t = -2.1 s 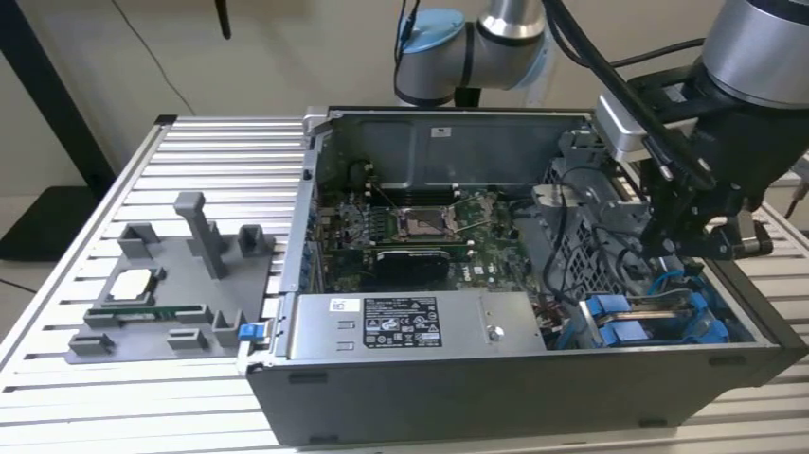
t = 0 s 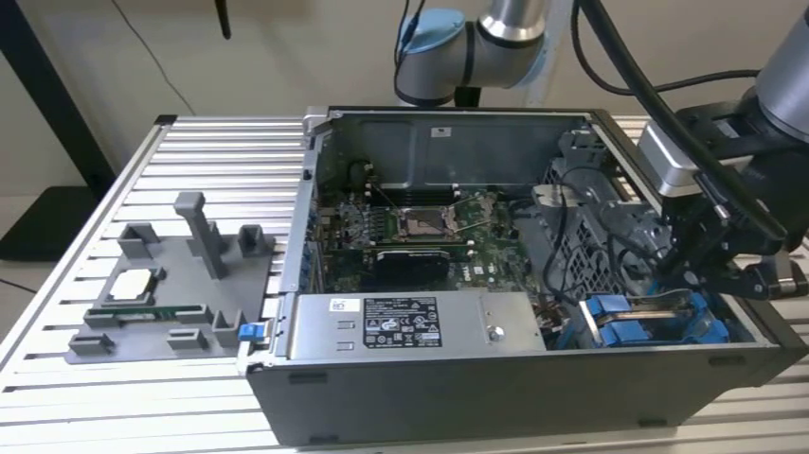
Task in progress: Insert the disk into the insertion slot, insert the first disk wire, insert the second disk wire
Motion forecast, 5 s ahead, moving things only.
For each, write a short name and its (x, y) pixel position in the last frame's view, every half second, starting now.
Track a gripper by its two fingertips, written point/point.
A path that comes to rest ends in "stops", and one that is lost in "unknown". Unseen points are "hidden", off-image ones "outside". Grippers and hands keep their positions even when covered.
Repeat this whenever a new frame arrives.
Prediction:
gripper: (674, 276)/(674, 276) (673, 280)/(673, 280) (671, 283)/(671, 283) (669, 286)/(669, 286) (668, 288)/(668, 288) (665, 291)/(665, 291) (664, 293)/(664, 293) (672, 294)/(672, 294) (679, 294)/(679, 294) (677, 292)/(677, 292) (674, 288)/(674, 288)

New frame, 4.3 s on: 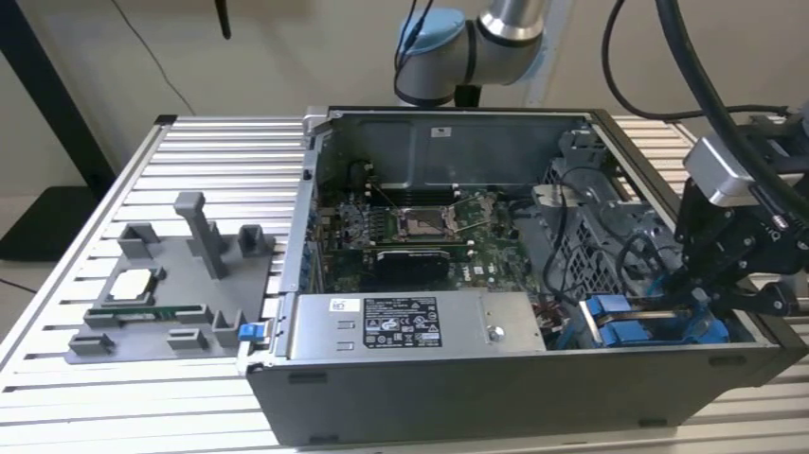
gripper: (678, 294)/(678, 294) (675, 289)/(675, 289) (674, 288)/(674, 288) (675, 290)/(675, 290) (674, 290)/(674, 290) (675, 291)/(675, 291) (675, 292)/(675, 292) (673, 295)/(673, 295) (671, 297)/(671, 297) (671, 297)/(671, 297) (660, 250)/(706, 330)

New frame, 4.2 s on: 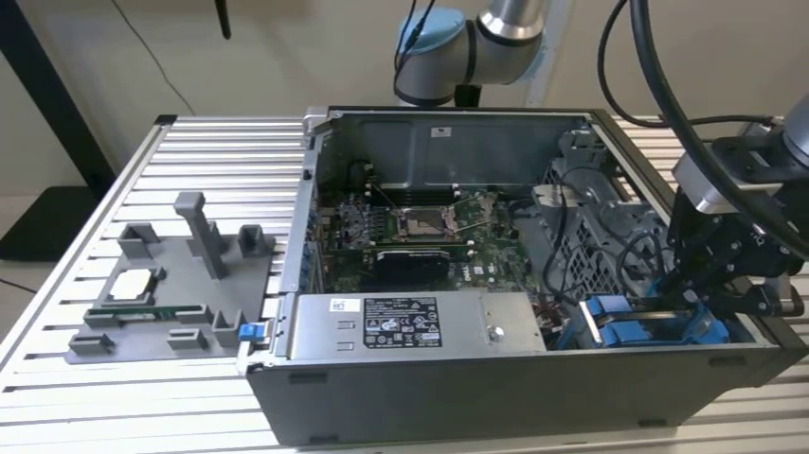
gripper: (671, 297)/(671, 297) (659, 257)/(700, 330) (664, 243)/(712, 324) (675, 227)/(727, 309) (679, 221)/(732, 303) (683, 216)/(737, 298) (685, 214)/(739, 296) (691, 213)/(747, 295) stops

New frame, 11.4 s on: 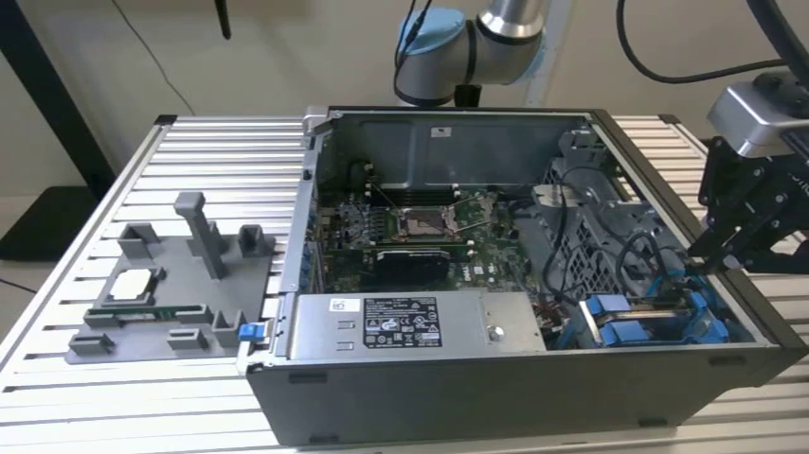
gripper: (689, 216)/(743, 296) (682, 220)/(734, 298) (693, 263)/(698, 270) (695, 264)/(695, 264) (695, 255)/(695, 255) (688, 246)/(688, 246) (675, 241)/(675, 241) (668, 242)/(668, 242) (664, 245)/(664, 245) (663, 253)/(663, 253) (662, 266)/(662, 266)

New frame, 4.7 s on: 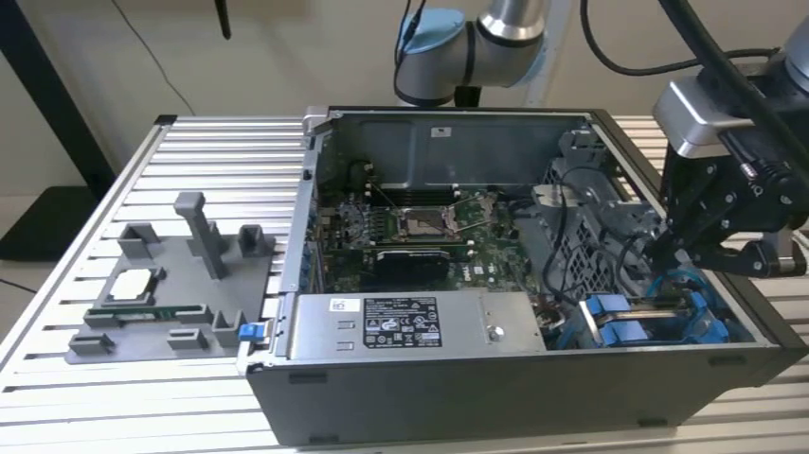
gripper: (663, 258)/(663, 258) (661, 269)/(661, 269) (657, 276)/(657, 276) (652, 283)/(652, 283) (651, 284)/(651, 284) (650, 285)/(650, 285) (649, 290)/(649, 290) (653, 290)/(653, 290) stops

